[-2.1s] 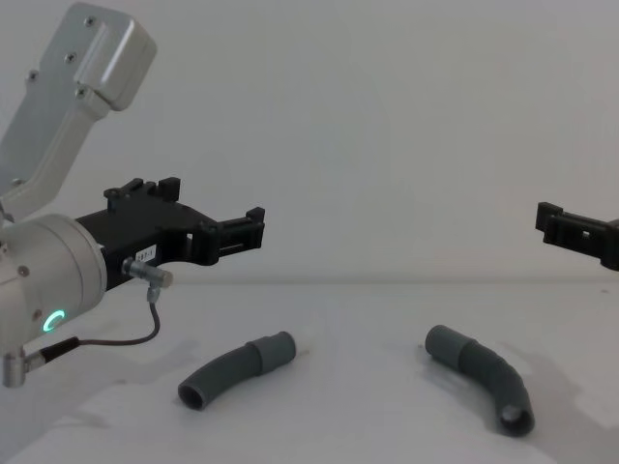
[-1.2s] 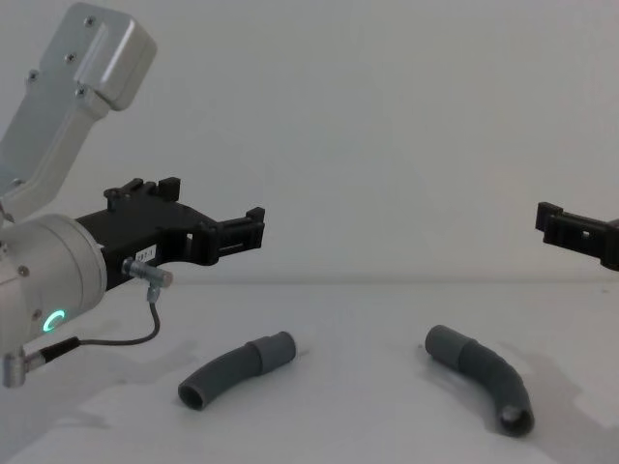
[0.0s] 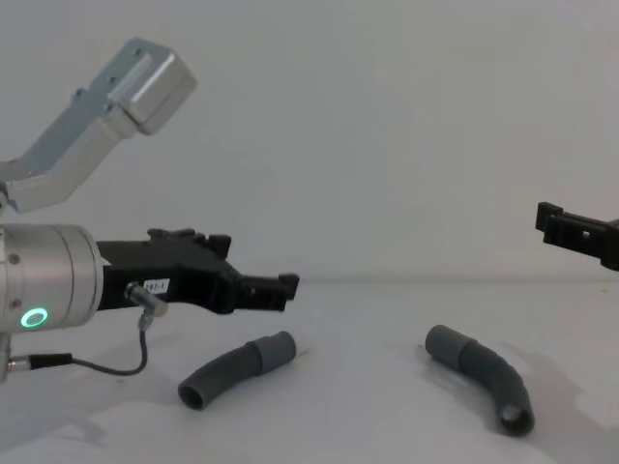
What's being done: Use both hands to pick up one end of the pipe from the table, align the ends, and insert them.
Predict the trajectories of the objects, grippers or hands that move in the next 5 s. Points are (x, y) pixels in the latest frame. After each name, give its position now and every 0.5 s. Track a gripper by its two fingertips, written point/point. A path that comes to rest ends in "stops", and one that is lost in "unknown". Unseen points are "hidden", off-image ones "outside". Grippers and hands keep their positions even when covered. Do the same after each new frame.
robot's left gripper: (229, 241)/(294, 281) (241, 268)/(296, 307) (239, 289)/(293, 324) (223, 313)/(277, 347) (230, 320)/(284, 355) (237, 327)/(291, 360) (239, 333)/(293, 365) (245, 340)/(290, 366) (256, 347)/(277, 359) stops
robot's right gripper: (542, 214)/outside (542, 214)/outside (542, 214)/outside (542, 214)/outside (542, 214)/outside (542, 214)/outside (542, 214)/outside (542, 214)/outside (542, 214)/outside (541, 214)/outside (511, 255)/(591, 228)

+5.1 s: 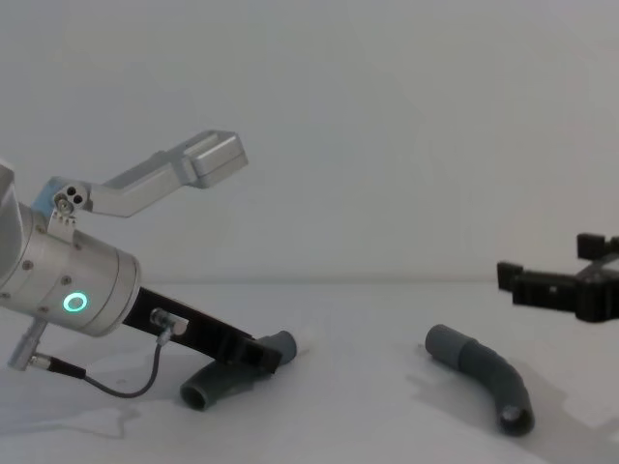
gray corrugated hose with white connector: (245, 366) (245, 366) (245, 366) (245, 366) (245, 366) (245, 366) (245, 366) (245, 366) (246, 366) (249, 358) (258, 320)
gray corrugated hose with gray socket: (486, 374) (486, 374) (486, 374) (486, 374) (486, 374) (486, 374) (486, 374) (484, 374) (483, 373) (483, 362) (491, 309)
robot's left gripper: (256, 348)/(276, 359) (256, 348)/(276, 359) (256, 348)/(276, 359) (256, 348)/(276, 359) (256, 348)/(276, 359) (256, 348)/(276, 359) (256, 348)/(276, 359) (256, 348)/(276, 359) (256, 348)/(276, 359) (260, 344)/(279, 356) (278, 297)/(295, 312)
robot's right gripper: (504, 271)/(581, 240) (477, 333)/(542, 297) (459, 334)/(524, 307) (448, 349)/(514, 326) (445, 365)/(512, 342) (441, 378)/(508, 355) (442, 386)/(506, 364) (456, 383)/(492, 370) (465, 381)/(485, 374) (463, 367)/(483, 360) (465, 309)/(484, 299)

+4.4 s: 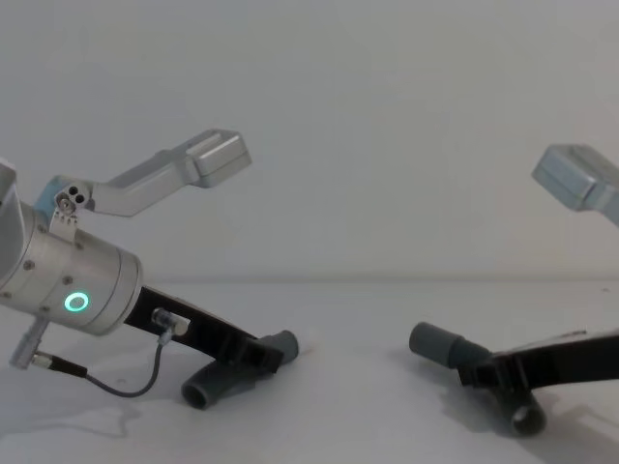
gray corrugated hose with white connector: (247, 365) (256, 328) (262, 293) (255, 270) (262, 263) (273, 266) (282, 270) (281, 273) (276, 274) (273, 277) (267, 282)
gray corrugated hose with gray socket: (482, 372) (489, 320) (498, 280) (511, 294) (511, 308) (506, 308) (503, 306) stops
robot's left gripper: (258, 347)/(277, 358) (275, 306)/(293, 320) (280, 274)/(294, 292) (273, 249)/(283, 269) (285, 242)/(291, 264) (296, 246)/(300, 271) (308, 250)/(310, 275) (306, 255)/(308, 280) (301, 256)/(303, 280) (297, 259)/(299, 284) (291, 264)/(293, 290)
robot's right gripper: (464, 375)/(484, 367) (463, 322)/(482, 312) (476, 280)/(492, 266) (488, 304)/(498, 284) (486, 319)/(493, 297) (481, 319)/(487, 296) (476, 315)/(482, 292) stops

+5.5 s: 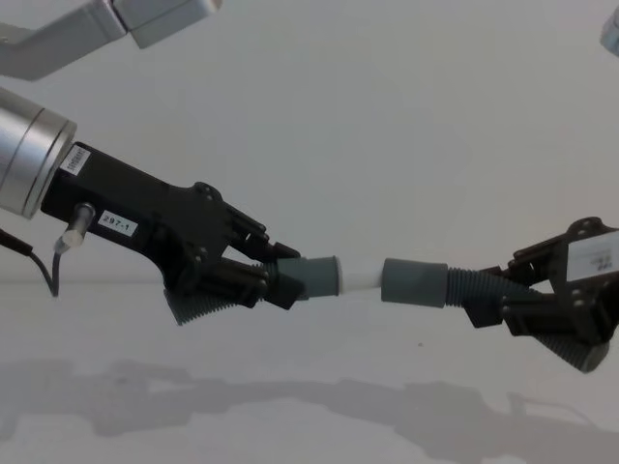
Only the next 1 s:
gray corrugated hose with white connector: (273, 282) (280, 289) (284, 293)
robot's left gripper: (298, 264)/(299, 289) (307, 272)/(307, 297) (312, 274)/(312, 300)
robot's right gripper: (469, 311)/(476, 289) (462, 297)/(468, 274) (457, 291)/(462, 267)

